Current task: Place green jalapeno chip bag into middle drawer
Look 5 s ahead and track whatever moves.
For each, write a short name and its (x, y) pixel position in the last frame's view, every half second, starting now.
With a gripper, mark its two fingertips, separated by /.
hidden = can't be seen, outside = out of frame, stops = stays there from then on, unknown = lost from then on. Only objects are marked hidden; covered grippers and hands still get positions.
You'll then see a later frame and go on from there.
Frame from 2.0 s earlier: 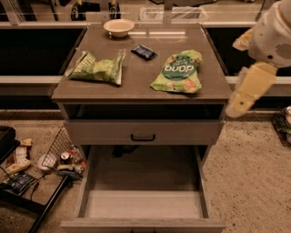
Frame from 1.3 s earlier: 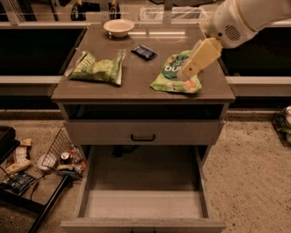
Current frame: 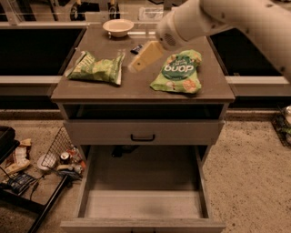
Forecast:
green jalapeno chip bag: (96, 69) (96, 69) (96, 69) (96, 69) (93, 68) (97, 66) (116, 61) (141, 65) (174, 88) (202, 108) (208, 112)
robot gripper: (131, 70)/(152, 30) (112, 70)/(130, 35) (101, 74)/(119, 40) (95, 76)/(108, 49) (95, 72)/(101, 60) (101, 67)/(104, 62) (121, 60)/(124, 55) (147, 61)/(150, 56) (181, 85)/(183, 78) (211, 106)/(213, 97) (217, 110)/(219, 101)

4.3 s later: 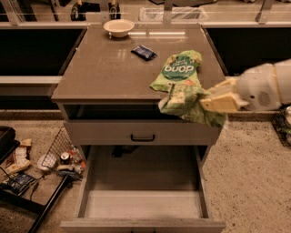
green jalapeno chip bag: (193, 105) (210, 111) (206, 113) (193, 140) (174, 177) (160, 185) (149, 188) (144, 186) (144, 187) (146, 197) (146, 201)
robot gripper: (201, 103)/(203, 95) (218, 110)/(220, 101) (214, 111)/(216, 102) (199, 138)/(201, 131) (179, 173)/(181, 167) (165, 183)/(167, 178) (154, 186)/(156, 181) (149, 184)/(151, 179) (149, 184)/(151, 180) (145, 192)/(154, 176) (146, 196)/(157, 168)

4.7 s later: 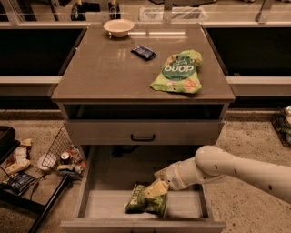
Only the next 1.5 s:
robot gripper: (144, 194)/(155, 175) (147, 196)/(158, 165) (150, 198)/(161, 155) (152, 200)/(163, 148)

